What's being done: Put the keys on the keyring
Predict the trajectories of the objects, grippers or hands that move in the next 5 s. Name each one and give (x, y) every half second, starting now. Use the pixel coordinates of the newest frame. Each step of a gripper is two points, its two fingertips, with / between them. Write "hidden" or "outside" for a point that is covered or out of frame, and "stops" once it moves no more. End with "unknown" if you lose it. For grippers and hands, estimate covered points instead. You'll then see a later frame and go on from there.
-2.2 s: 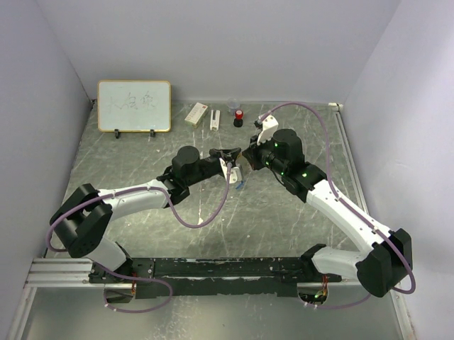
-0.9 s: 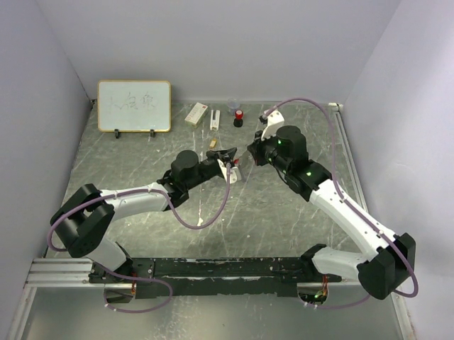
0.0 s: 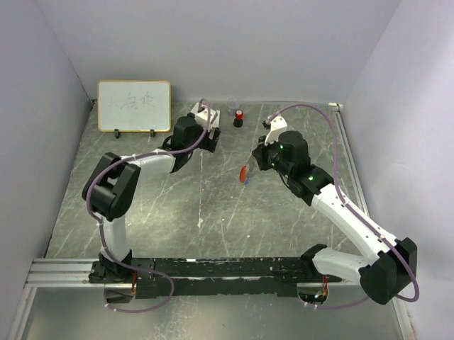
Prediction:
robot's left gripper: (201, 128)/(218, 138) (202, 135)/(217, 143) (203, 144)/(216, 151) (209, 145)/(222, 152) (212, 147)/(217, 149) (213, 151)/(213, 151) (209, 147)/(217, 151) (214, 143)/(223, 147) (209, 146)/(219, 149) stops

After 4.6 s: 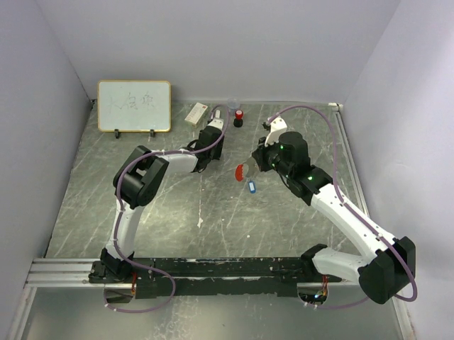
key with yellow tag: hidden hidden hidden hidden hidden hidden hidden hidden (219, 132) (222, 138) (227, 144)
robot's left gripper: (208, 148)/(218, 150) (210, 147)/(220, 150) (211, 147)/(220, 149) (213, 147)/(221, 149) (214, 146)/(220, 148) (215, 145)/(219, 146) (216, 145)/(218, 146) (217, 146)/(217, 146) (216, 143)/(216, 143) (221, 134)/(221, 134) (229, 146)/(229, 146)

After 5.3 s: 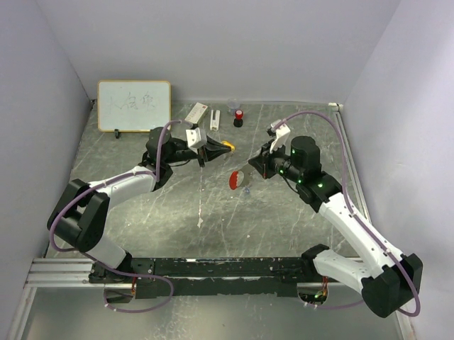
key with yellow tag: (228, 146) (238, 155) (237, 154) (239, 154) (240, 154) stops
robot's left gripper: (231, 150)/(231, 150) (240, 161)/(240, 161) (240, 159)/(240, 159) (243, 161)/(243, 161) (243, 159)/(243, 159) stops

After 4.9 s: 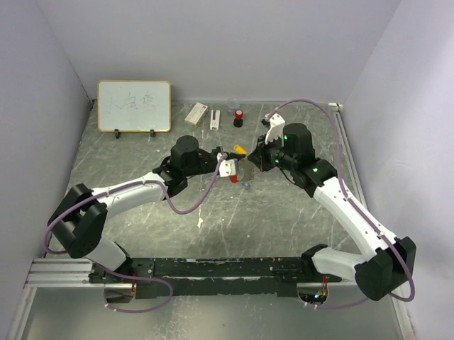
robot's right gripper: (248, 157)/(249, 156) (249, 156)/(249, 155) (249, 156)/(250, 155) (248, 157)/(249, 157) (255, 152)/(261, 148) (251, 166)/(260, 159) (250, 155)/(257, 149) (248, 154)/(252, 151) (247, 155)/(250, 152) (246, 151)/(248, 150) (247, 148)/(247, 147)

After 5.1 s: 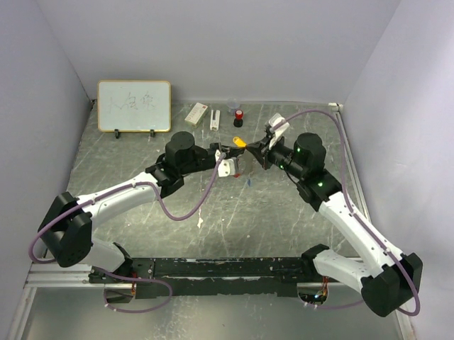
metal keyring with red handle: (243, 166) (244, 165) (244, 166) (244, 166) (240, 168) (241, 165) (245, 161) (245, 165) (234, 173) (236, 175) (234, 177)
key with blue tag: (249, 181) (250, 181) (250, 183) (248, 183) (247, 188) (243, 179) (249, 160) (234, 182) (236, 189) (244, 186) (238, 189)
key with yellow tag: (240, 142) (241, 145) (242, 150) (242, 155) hidden hidden (242, 149) (238, 155) (236, 163) (235, 165) (235, 167)
robot's left gripper: (245, 150)/(245, 150) (244, 149)/(244, 149) (246, 148)/(246, 148) (244, 147)/(244, 147) (243, 149)/(243, 149) (243, 148)/(243, 148) (243, 143)/(243, 143) (241, 148)/(241, 148) (239, 155)/(239, 155) (240, 159)/(240, 159) (240, 160)/(240, 160)
robot's right gripper: (247, 145)/(248, 145) (247, 146)/(247, 146) (248, 151)/(249, 151) (246, 149)/(247, 149) (244, 151)/(244, 151) (244, 156)/(248, 152) (252, 154)/(261, 148) (249, 159)/(257, 151) (244, 161)/(253, 151) (243, 161)/(249, 153) (241, 161)/(244, 157)

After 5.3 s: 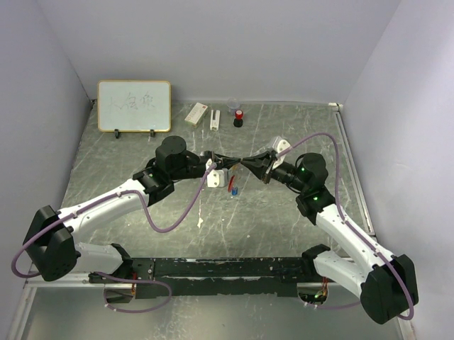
metal keyring with red handle: (233, 178) (233, 178) (242, 174) (243, 172) (243, 172) (244, 174) (241, 172) (240, 175) (238, 179) (235, 180) (235, 181)
key with blue tag: (235, 190) (234, 186) (244, 182) (244, 180) (243, 179) (240, 184) (240, 184) (241, 187) (241, 191) (238, 190) (236, 189)
robot's left gripper: (240, 160)/(240, 160) (241, 161)/(241, 161) (245, 155)/(245, 155) (245, 153)/(245, 153) (244, 155)/(244, 155) (244, 154)/(244, 154) (242, 151)/(242, 151) (240, 154)/(240, 154) (240, 159)/(240, 159) stops
robot's right gripper: (241, 161)/(242, 159) (243, 160)/(243, 159) (247, 155)/(247, 155) (246, 154)/(247, 153) (243, 155)/(243, 155) (239, 161)/(246, 152) (247, 162)/(252, 157) (246, 161)/(250, 155) (240, 163)/(244, 157) (239, 164)/(242, 158) (240, 160)/(240, 160)

